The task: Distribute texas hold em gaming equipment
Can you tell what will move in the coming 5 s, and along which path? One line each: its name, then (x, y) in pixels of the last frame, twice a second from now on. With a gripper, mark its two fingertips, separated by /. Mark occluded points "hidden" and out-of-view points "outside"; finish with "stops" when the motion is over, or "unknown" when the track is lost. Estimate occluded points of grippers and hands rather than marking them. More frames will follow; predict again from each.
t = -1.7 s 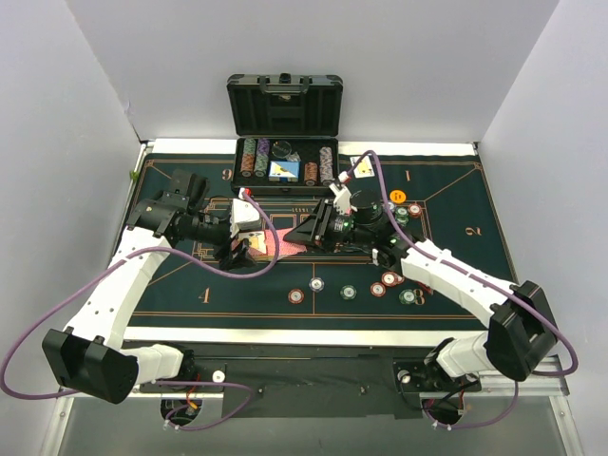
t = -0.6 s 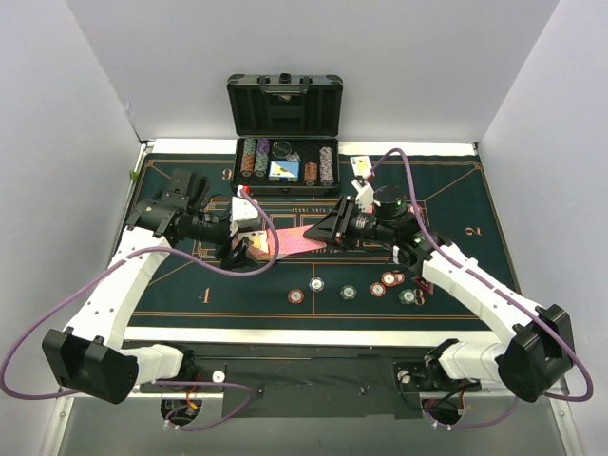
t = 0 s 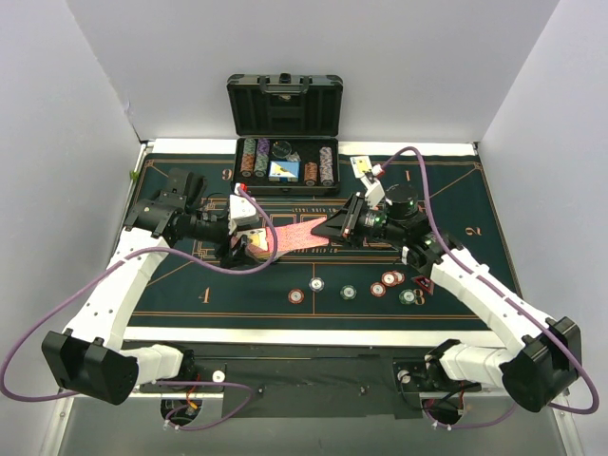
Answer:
red-backed playing card: (310, 234) (328, 234) (342, 244) (349, 257) (354, 268) stops
red-backed playing card: (284, 239) (284, 239) (284, 239) (284, 239) (284, 239) (284, 240) (284, 241) (285, 242) (287, 241) (294, 237) (306, 229)
right gripper: (311, 231)/(313, 234) (330, 231)/(332, 234) (345, 241)/(347, 244) (353, 255)/(355, 257) (359, 263)/(363, 266) (352, 250)/(364, 259) (313, 222)/(330, 238) (280, 233)/(292, 244) (280, 238)/(284, 242) (292, 235)/(294, 237) (307, 225)/(309, 228)

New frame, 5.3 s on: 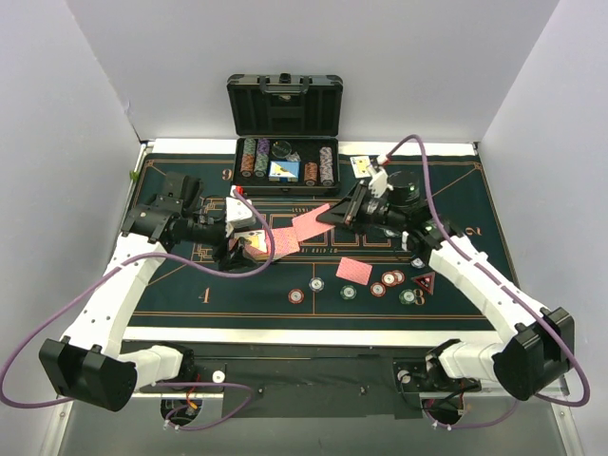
red-backed playing card: (313, 222) (305, 197) (256, 217) (252, 222) stops
red-backed playing card: (282, 242) (282, 241) (283, 240) (283, 240) (283, 241) (285, 241) (285, 241) (285, 240) (285, 238) (292, 239) (298, 233)
right gripper: (316, 218)/(318, 220) (307, 192)/(309, 195) (257, 209)/(259, 212) (253, 208)/(265, 218) (264, 199)/(284, 214) (290, 193)/(309, 213) (292, 212)/(304, 226) (281, 233)/(284, 237) (284, 235)/(286, 238) (294, 237)/(296, 240) (302, 231)/(304, 234)

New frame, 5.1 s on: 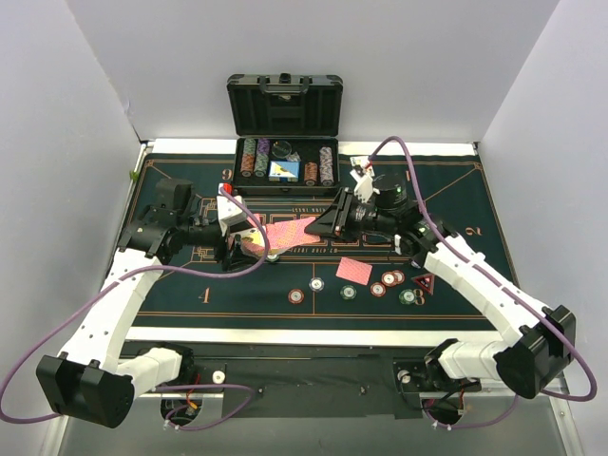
red-backed playing card: (299, 232) (305, 218) (321, 204) (355, 205) (354, 212) (353, 213) (352, 215) (352, 215) hidden hidden (352, 215)
red-backed playing card: (284, 236) (285, 235) (285, 234) (286, 233) (285, 233) (285, 233) (285, 234) (284, 236) (285, 236) (291, 231) (310, 230)
right gripper: (304, 229)/(306, 232) (312, 214)/(314, 217) (328, 201)/(330, 203) (359, 201)/(361, 203) (358, 205)/(366, 213) (352, 197)/(368, 211) (327, 203)/(345, 218) (288, 230)/(299, 240) (279, 234)/(282, 237) (290, 229)/(292, 232) (314, 227)/(316, 230)

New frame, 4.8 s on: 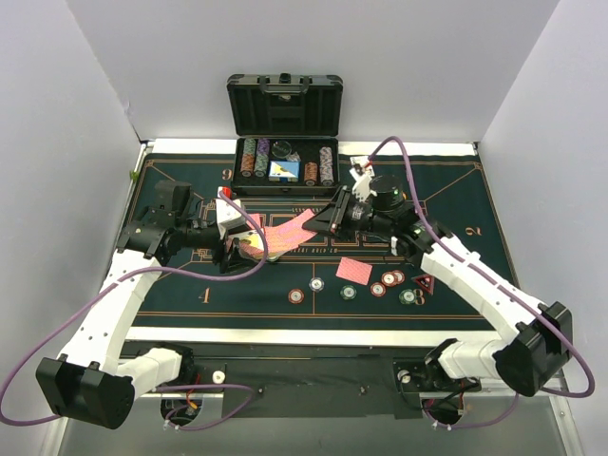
red-backed playing card: (297, 228) (337, 234) (347, 247) (349, 260) (351, 272) stops
red-backed playing card: (280, 237) (280, 237) (280, 237) (280, 237) (280, 237) (280, 237) (282, 238) (283, 239) (297, 236) (318, 226) (316, 215)
right gripper: (302, 225)/(304, 228) (338, 230)/(340, 233) (352, 239)/(356, 244) (359, 250)/(367, 256) (358, 254)/(369, 262) (309, 220)/(330, 237) (291, 227)/(303, 237) (274, 235)/(276, 239) (291, 232)/(292, 235) (314, 222)/(316, 225) (314, 211)/(317, 212)

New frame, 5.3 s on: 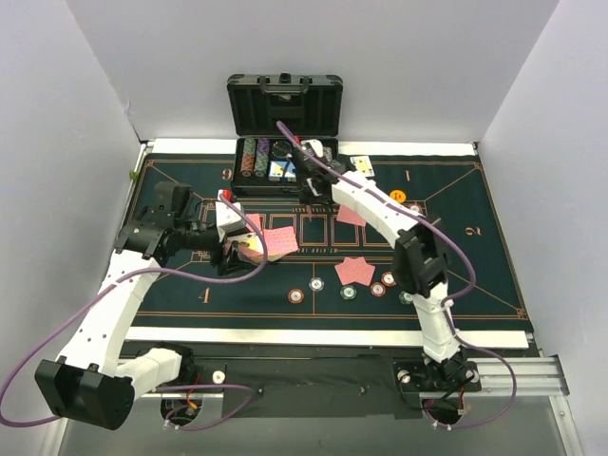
red-backed playing card: (309, 208) (292, 223) stops
red-backed playing card: (280, 241) (278, 243) (278, 243) (278, 243) (278, 243) (278, 242) (278, 242) (279, 242) (286, 239) (296, 234) (319, 215)
right gripper: (307, 202)/(311, 202) (288, 216)/(292, 216) (283, 222)/(287, 224) (269, 228)/(297, 226) (274, 223)/(299, 229) (279, 218)/(300, 232) (274, 231)/(292, 243) (271, 244)/(280, 249) (283, 240)/(285, 243) (300, 234)/(302, 236) (325, 211)/(327, 214)

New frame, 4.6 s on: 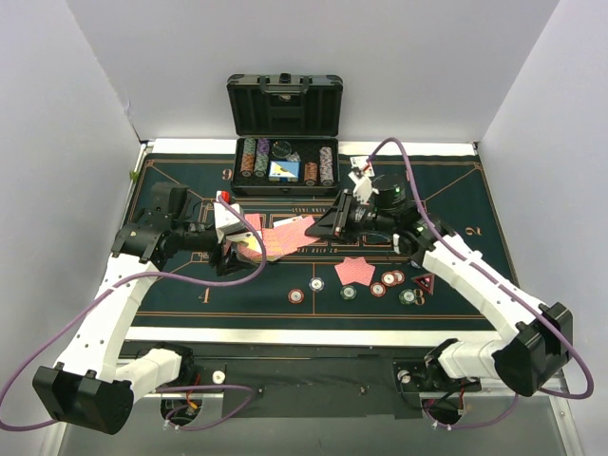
red-backed playing card: (299, 233) (326, 209) (325, 219) (310, 229) (299, 236) stops
red-backed playing card: (279, 241) (279, 241) (279, 241) (279, 241) (279, 241) (279, 241) (279, 241) (279, 241) (280, 242) (281, 242) (294, 238)
right gripper: (304, 232)/(306, 235) (333, 203)/(335, 206) (323, 211)/(327, 211) (304, 226)/(307, 226) (294, 231)/(298, 231) (278, 227)/(303, 235) (289, 184)/(311, 199) (283, 205)/(305, 221) (270, 236)/(286, 245) (272, 241)/(276, 244) (291, 236)/(293, 239)

